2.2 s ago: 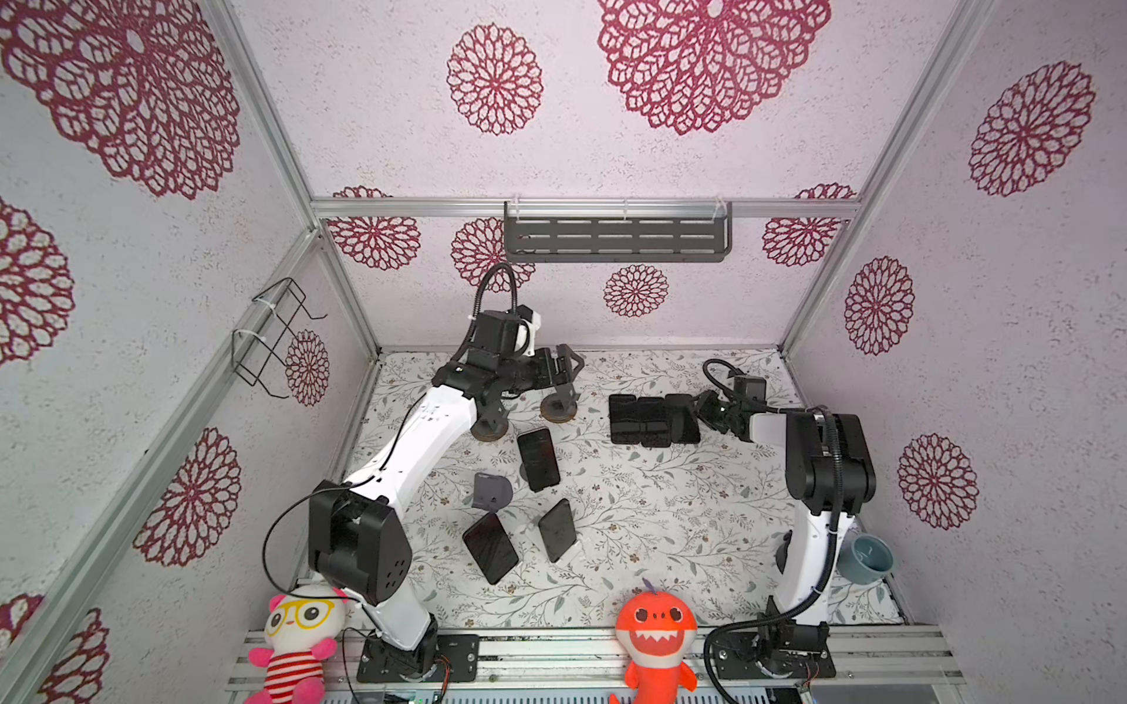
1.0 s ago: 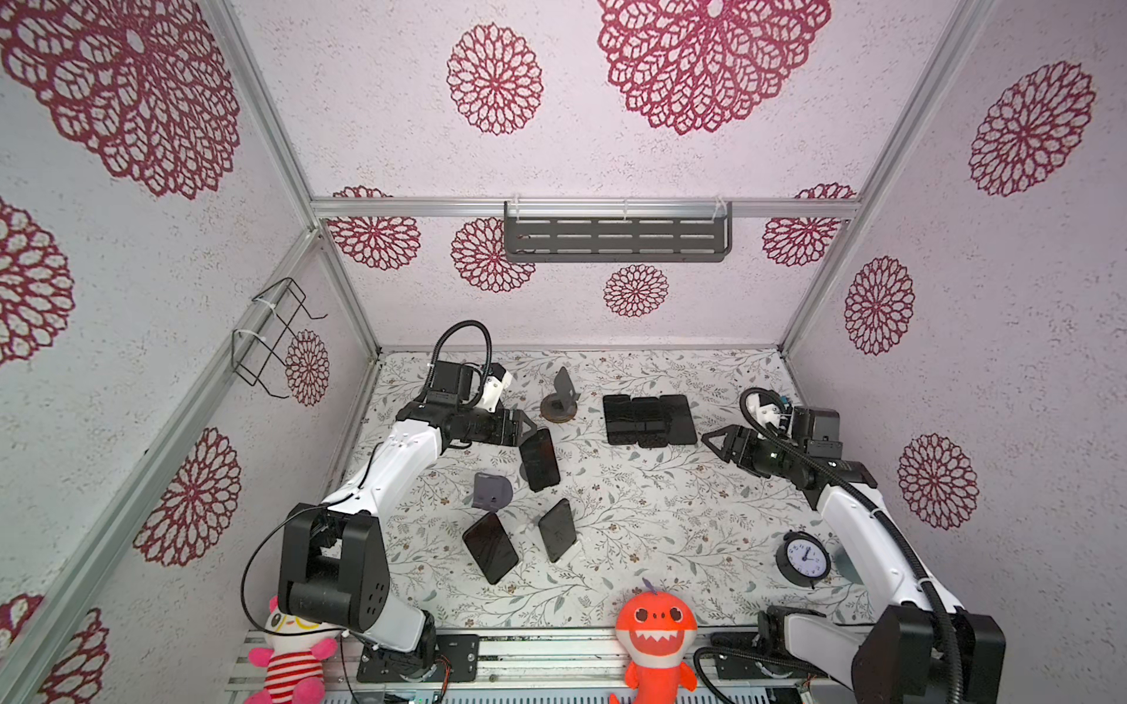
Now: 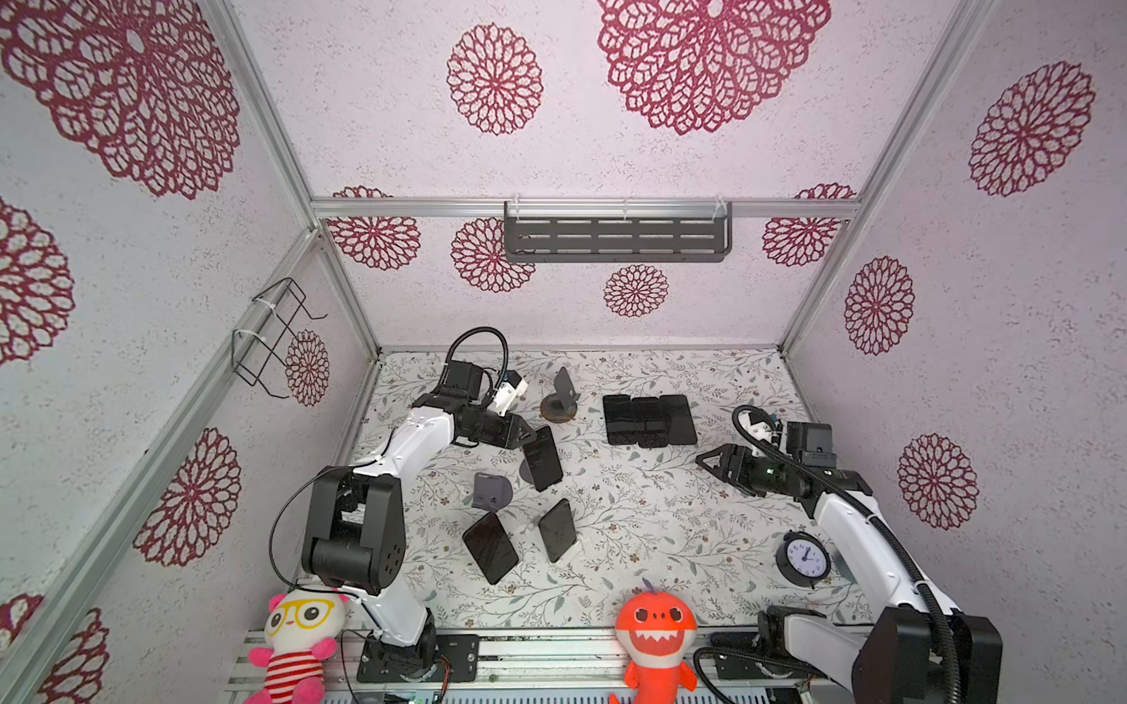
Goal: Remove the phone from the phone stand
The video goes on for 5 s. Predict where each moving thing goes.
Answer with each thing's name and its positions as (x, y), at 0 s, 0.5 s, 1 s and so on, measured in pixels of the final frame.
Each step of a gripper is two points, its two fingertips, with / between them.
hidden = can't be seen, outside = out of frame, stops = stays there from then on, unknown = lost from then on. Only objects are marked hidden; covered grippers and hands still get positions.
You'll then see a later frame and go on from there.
black smartphone: (542, 458) (549, 454) (551, 410) (565, 436) (574, 447) (574, 440) (574, 440) (579, 433) (666, 449) (684, 471) (691, 475)
robot's left gripper: (529, 436)/(537, 438) (536, 436)/(539, 437) (533, 395)/(537, 396) (547, 418)/(550, 416) (548, 426)/(551, 425) (547, 421)/(550, 419) (548, 420)/(550, 418) (543, 420)/(554, 412) (525, 417)/(546, 407) (509, 413)/(535, 406) (506, 415)/(533, 409)
robot's right gripper: (696, 460)/(713, 470) (696, 456)/(711, 463) (678, 420)/(694, 418) (603, 448)/(630, 424) (566, 457)/(589, 426) (561, 453)/(584, 426) (559, 454)/(580, 431) (568, 443)/(591, 425) (674, 468)/(705, 464) (675, 483)/(706, 482) (674, 479)/(704, 477)

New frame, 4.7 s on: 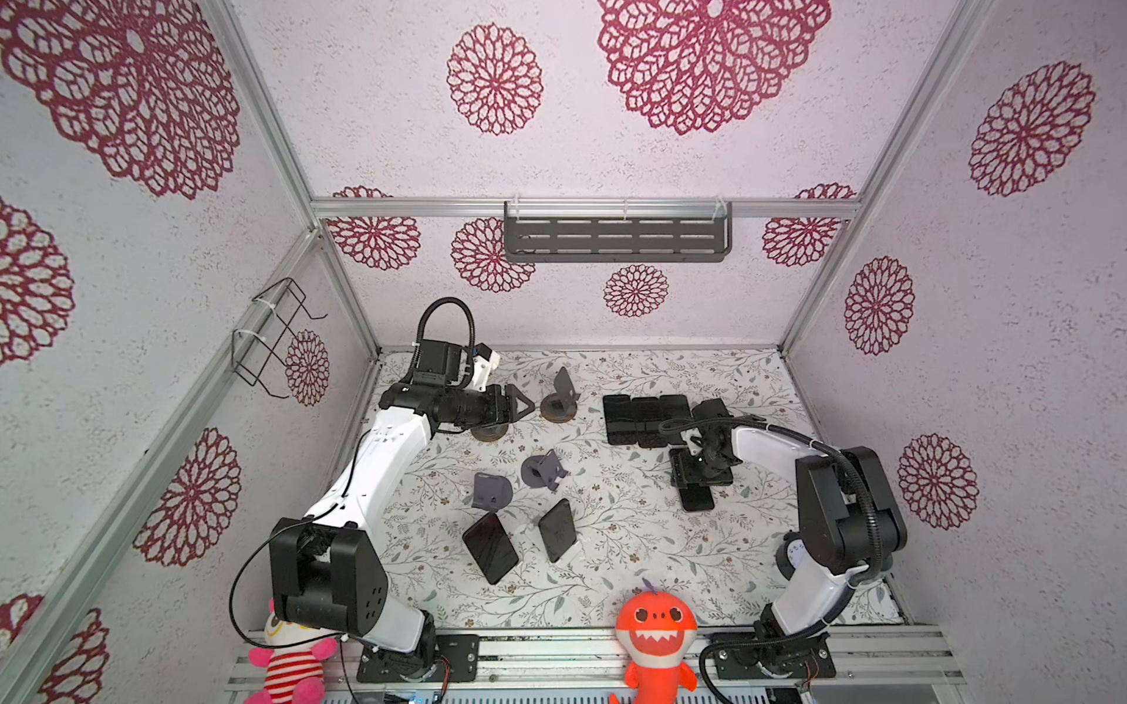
black smartphone: (557, 530) (557, 530) (557, 530) (557, 530) (557, 530) (557, 530) (557, 530) (557, 530) (557, 530) (564, 522) (573, 495)
robot's left gripper: (507, 414)/(533, 407) (506, 416)/(533, 410) (510, 416)/(535, 410) (509, 416)/(536, 412) (513, 419)/(546, 422) (532, 435)/(566, 455) (546, 482)/(573, 500) (550, 509)/(566, 519) (556, 509)/(562, 513) (558, 505)/(563, 508) (566, 466)/(571, 467)
robot's right gripper: (674, 484)/(704, 482) (673, 477)/(705, 476) (676, 475)/(706, 473) (670, 473)/(709, 470) (682, 456)/(723, 454) (683, 460)/(723, 457) (683, 470)/(722, 467) (681, 471)/(718, 470) (681, 471)/(718, 470) (673, 468)/(709, 463) (639, 480)/(669, 459)

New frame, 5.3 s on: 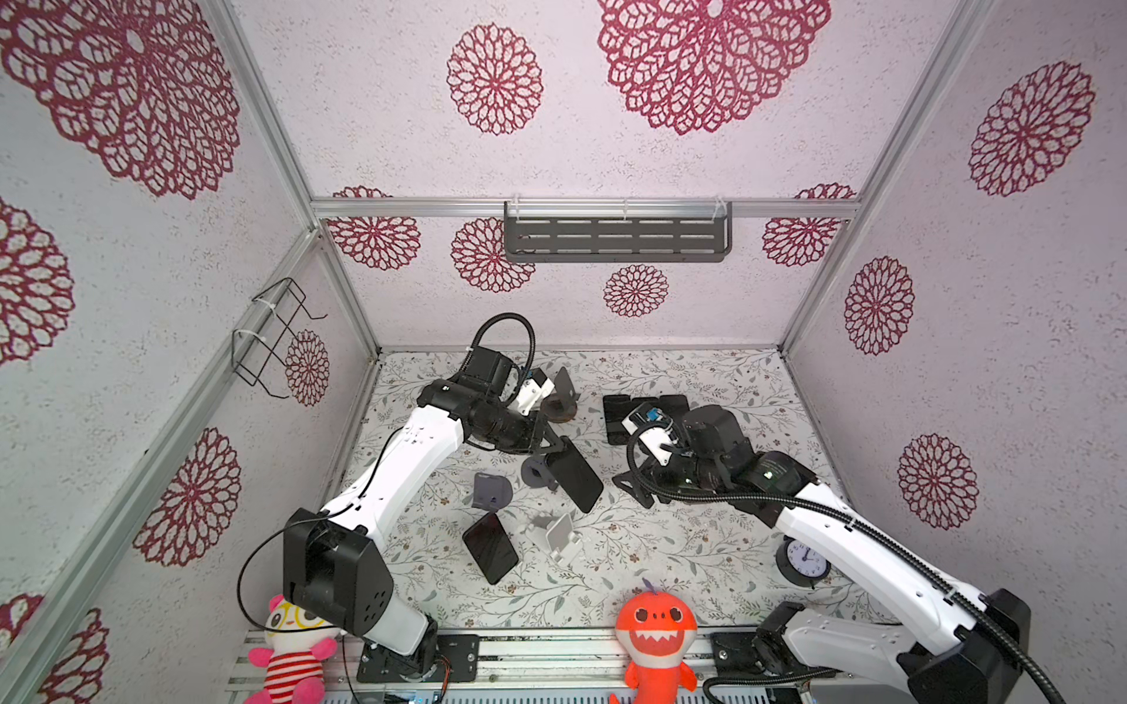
black smartphone: (572, 473) (574, 476) (573, 473) (576, 472) (576, 472) (588, 471) (643, 468) (671, 484) (666, 482) stops
robot's left gripper: (559, 448)/(563, 448) (557, 448)/(560, 447) (553, 445)/(556, 444) (553, 444)/(556, 443) (553, 443)/(556, 442) (545, 440)/(559, 434) (524, 431)/(553, 426) (487, 425)/(527, 424) stops
robot's right gripper: (614, 481)/(640, 451) (576, 486)/(600, 448) (564, 496)/(587, 458) (560, 488)/(580, 457) (560, 486)/(579, 458) (563, 483)/(583, 457) (623, 466)/(651, 453) (653, 482)/(685, 479) (649, 483)/(681, 481) stops

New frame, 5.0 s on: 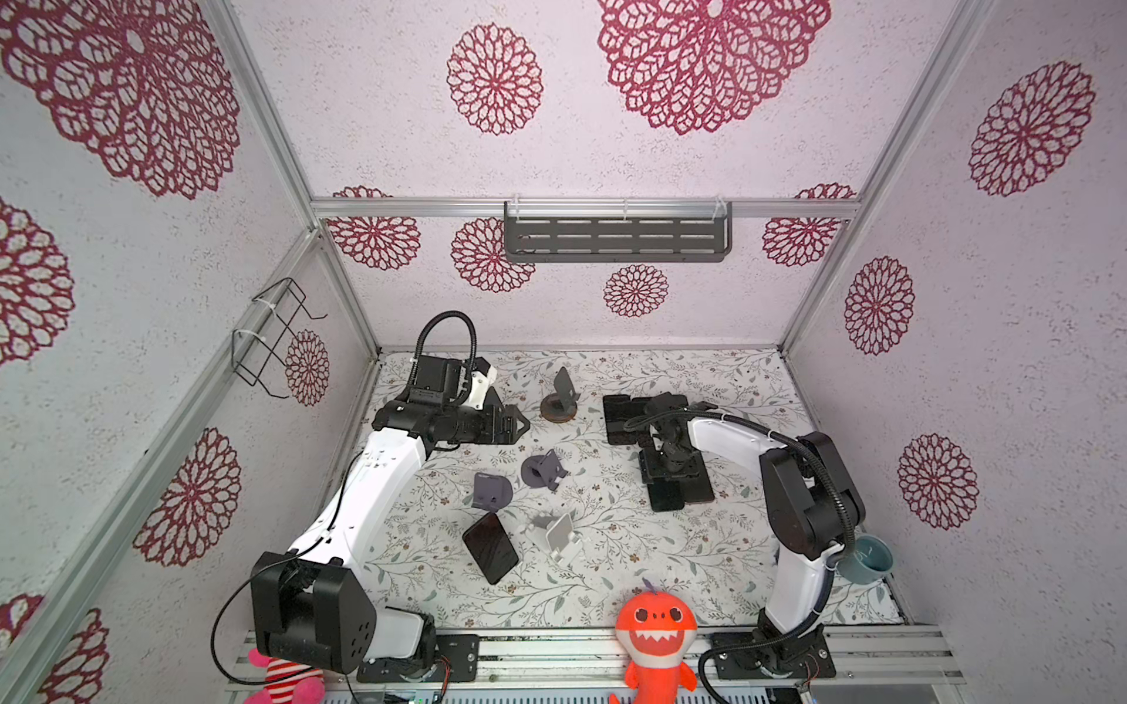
robot's left gripper: (490, 426)/(528, 426) (491, 427)/(529, 426) (491, 427)/(529, 426) (491, 427)/(529, 426) (491, 428)/(529, 427) (490, 427)/(529, 427) (489, 429)/(528, 429) (469, 435)/(512, 439) (445, 478)/(493, 481) (458, 512)/(498, 516) (469, 524)/(495, 526)
robot's right gripper: (646, 480)/(676, 478) (643, 479)/(676, 476) (644, 477)/(675, 474) (633, 471)/(650, 469) (630, 481)/(641, 480) (629, 474)/(641, 473) (621, 465)/(638, 463) (627, 442)/(653, 438) (633, 449)/(673, 439) (637, 443)/(673, 435) (641, 443)/(677, 436)

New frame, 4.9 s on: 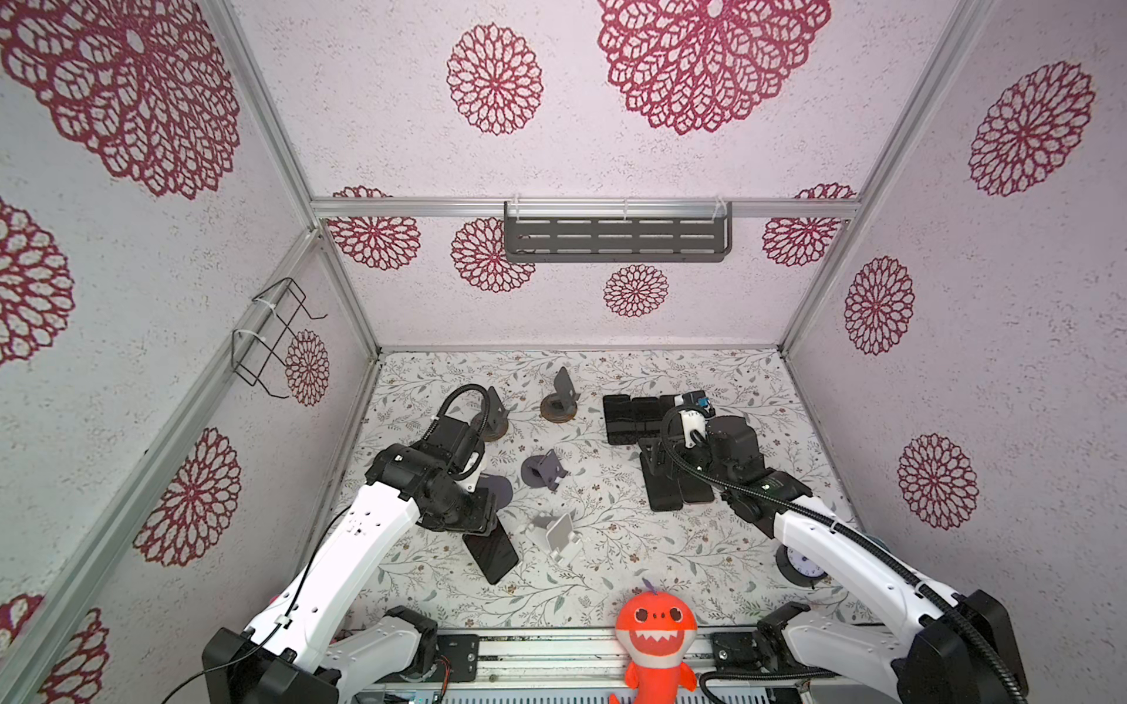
black smartphone: (491, 547) (491, 547) (495, 551) (497, 535) (503, 498) (533, 456) (558, 454) (568, 460) stops
robot's left gripper: (466, 524)/(496, 526) (477, 525)/(493, 526) (482, 526)/(489, 526) (484, 520)/(490, 521) (478, 475)/(484, 475) (510, 433)/(514, 432) (535, 430)/(537, 428) stops
robot's right gripper: (641, 443)/(677, 436) (640, 444)/(676, 438) (639, 446)/(675, 440) (634, 453)/(669, 445) (631, 455)/(664, 446) (627, 450)/(657, 435) (607, 448)/(631, 416) (567, 472)/(583, 430) (556, 480)/(572, 440) stops

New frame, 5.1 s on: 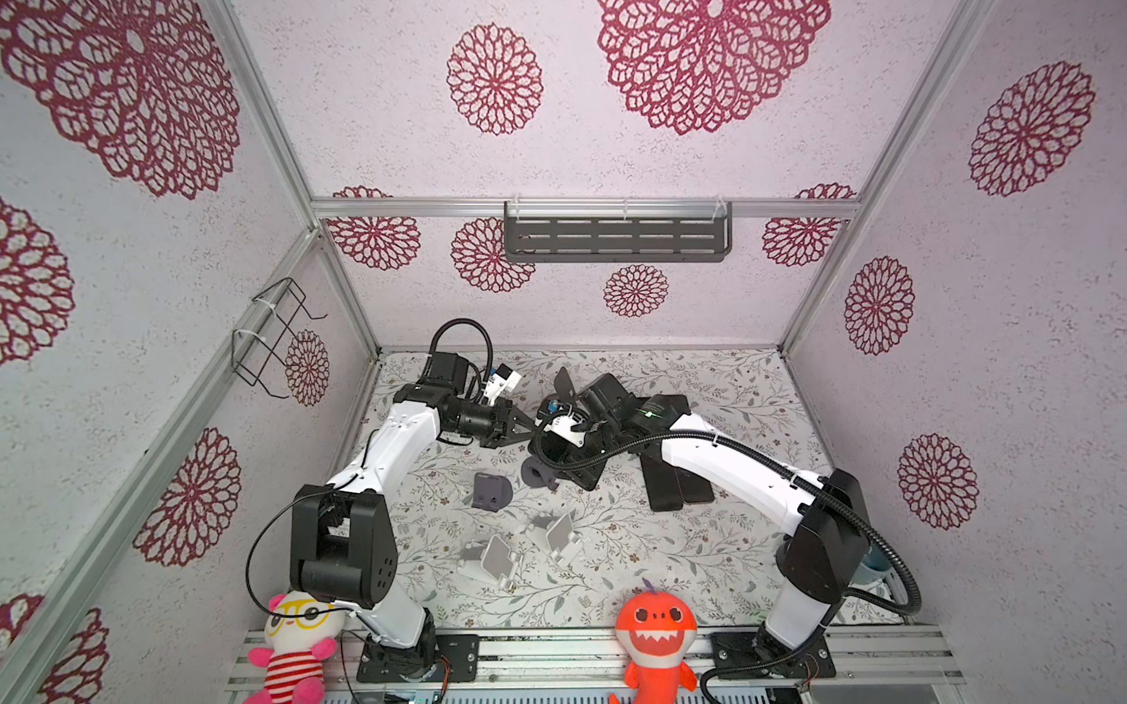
black smartphone: (567, 458) (570, 454) (585, 447) (624, 428) (638, 441) (623, 474) (621, 478) stops
robot's left gripper: (540, 433)/(542, 431) (532, 434)/(543, 424) (526, 431)/(538, 420) (505, 419)/(520, 410) (495, 415)/(510, 406) (489, 410)/(504, 402) stops
robot's right gripper: (557, 473)/(572, 444) (557, 466)/(575, 439) (571, 457)/(592, 433) (609, 431)/(641, 424) (625, 442)/(659, 441) (607, 476)/(639, 473) (605, 484)/(636, 482) (605, 484)/(636, 482) (605, 484)/(637, 482) (604, 484)/(638, 482) (605, 465)/(640, 463)

